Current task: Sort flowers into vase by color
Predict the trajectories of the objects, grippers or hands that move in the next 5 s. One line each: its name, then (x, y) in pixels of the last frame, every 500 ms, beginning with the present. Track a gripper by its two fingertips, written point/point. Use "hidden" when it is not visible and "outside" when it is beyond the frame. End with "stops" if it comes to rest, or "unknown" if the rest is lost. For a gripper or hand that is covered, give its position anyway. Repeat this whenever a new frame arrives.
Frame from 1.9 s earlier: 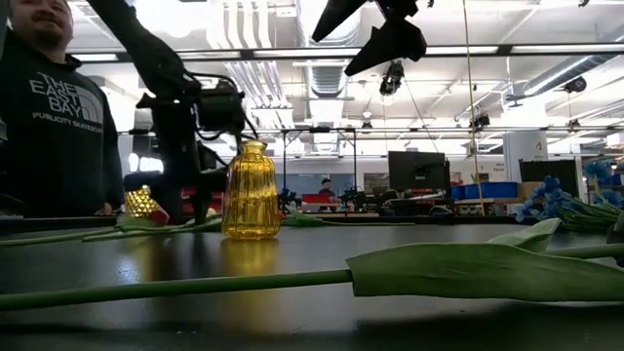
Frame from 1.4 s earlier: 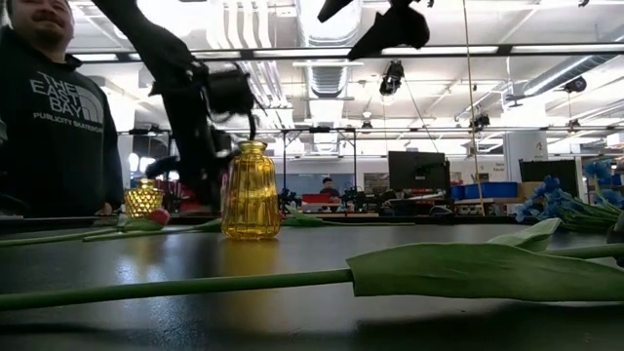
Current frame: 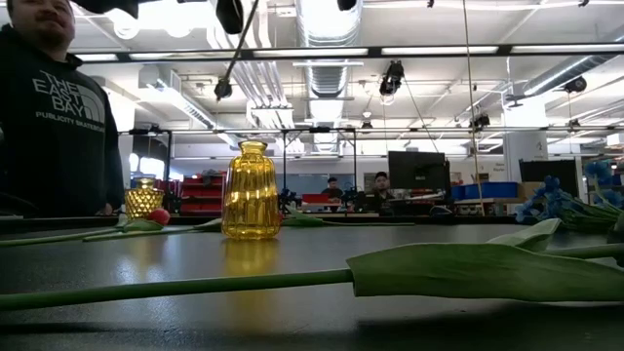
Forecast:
tall tulip with long green leaves: (254, 8) (263, 7) (271, 6) (276, 9) (265, 30) (267, 56) (278, 84) (278, 90) stops
yellow tulip: (175, 229) (175, 229) (175, 229) (175, 229) (175, 229) (175, 229) (175, 229) (184, 214) (205, 162) (240, 59) (262, 53)
left gripper: outside outside outside (176, 89)/(182, 68) (182, 136)/(195, 124) (193, 176)/(213, 169) (208, 210)/(233, 207) (220, 211)/(234, 208) (236, 155)/(241, 153) (260, 27)/(264, 25) (276, 18)/(278, 15)

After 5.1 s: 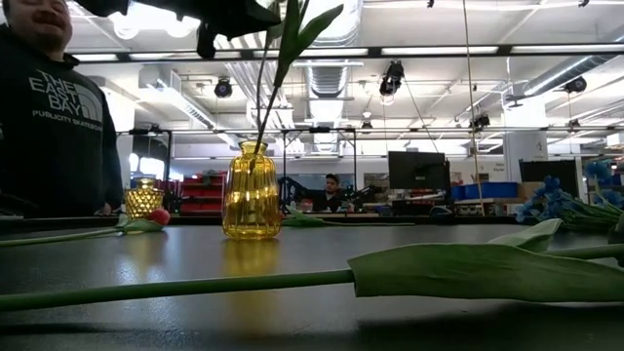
yellow tulip: (266, 57) (256, 90) (258, 112) (262, 129) (266, 135) stops
small red tulip: (330, 221) (330, 221) (330, 221) (330, 221) (330, 221) (330, 221) (330, 221) (330, 221) (358, 221) (390, 220) (392, 221)
left gripper: (279, 22)/(281, 19) (272, 54)/(274, 50) (267, 74)/(273, 65) (252, 81)/(260, 66) (217, 58)/(224, 37) (192, 30)/(195, 6) (190, 34)/(194, 12) (199, 35)/(203, 16) (200, 32)/(203, 16) stops
right gripper: outside outside outside outside (354, 22)/(361, 23) (350, 105)/(362, 113) (343, 187)/(352, 192) (344, 219)/(350, 220) (380, 221)/(385, 221) (412, 201)/(418, 201) (366, 228)/(372, 227)

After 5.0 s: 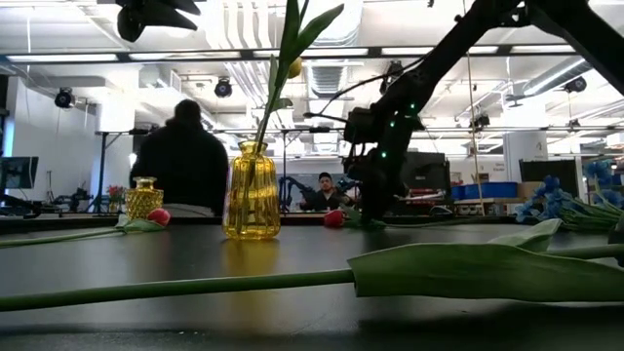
small red tulip: (392, 221) (385, 206) (371, 70) (304, 10) (237, 39) (236, 65) (235, 91) (234, 117) (235, 118) (235, 118) (231, 113)
large red tulip: (93, 231) (93, 231) (93, 231) (93, 231) (93, 231) (93, 231) (93, 231) (93, 231) (93, 231) (93, 227) (93, 192)
left gripper: (198, 29)/(201, 14) (191, 29)/(193, 14) (187, 11)/(190, 8) (168, 27)/(164, 12) (140, 68)/(150, 3) (131, 108)/(145, 63) (122, 148)/(140, 123) (112, 187)/(136, 182) (132, 212)/(146, 209) (147, 227)/(155, 225) (152, 186)/(158, 183)
right gripper: (366, 228)/(372, 227) (363, 211)/(368, 210) (339, 52)/(344, 56) outside (267, 4)/(271, 10) (277, 8)/(281, 17) (286, 13)/(291, 25) (295, 18)/(300, 32) outside outside outside

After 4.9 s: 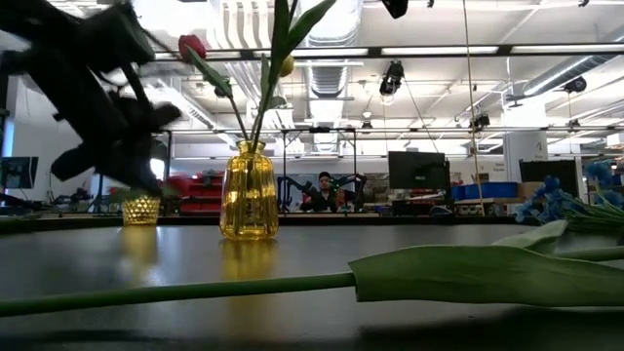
small red tulip: (232, 117) (224, 98) (224, 104) stops
large red tulip: (93, 203) (93, 151) hidden hidden (253, 15) (253, 24) (253, 54) (265, 71) (276, 89) (283, 99) (283, 99)
left gripper: (156, 195)/(162, 192) (138, 149)/(144, 145) outside outside outside outside outside outside outside outside outside

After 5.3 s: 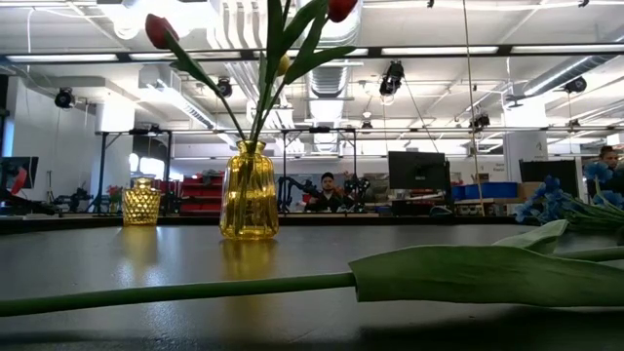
small dark tulip: hidden hidden hidden hidden hidden (163, 23) (187, 62) (170, 87) (163, 112) (163, 137) (164, 145)
left gripper: outside outside outside outside outside outside (200, 31)/(206, 30) (178, 56)/(184, 55) (171, 81)/(177, 80) (174, 106)/(179, 105) (159, 113)/(173, 115)

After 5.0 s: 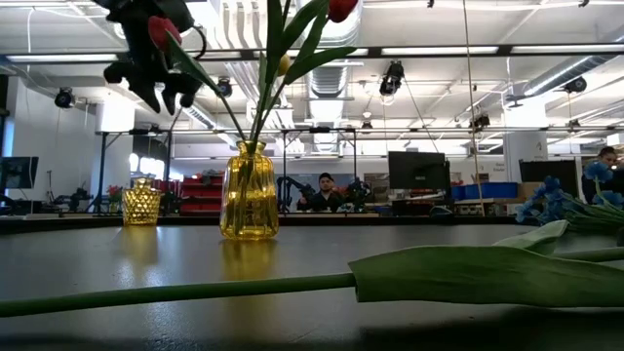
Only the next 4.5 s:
large dark tulip with thick stem and broad leaves: (372, 278) (372, 278) (372, 278) (372, 278) (372, 278) (372, 278) (372, 278) (363, 276) (356, 275) hidden
left gripper: (159, 113)/(173, 115) (171, 64)/(183, 60) outside outside outside outside (402, 246)/(501, 220) (452, 278)/(507, 262) (490, 302)/(511, 292) outside

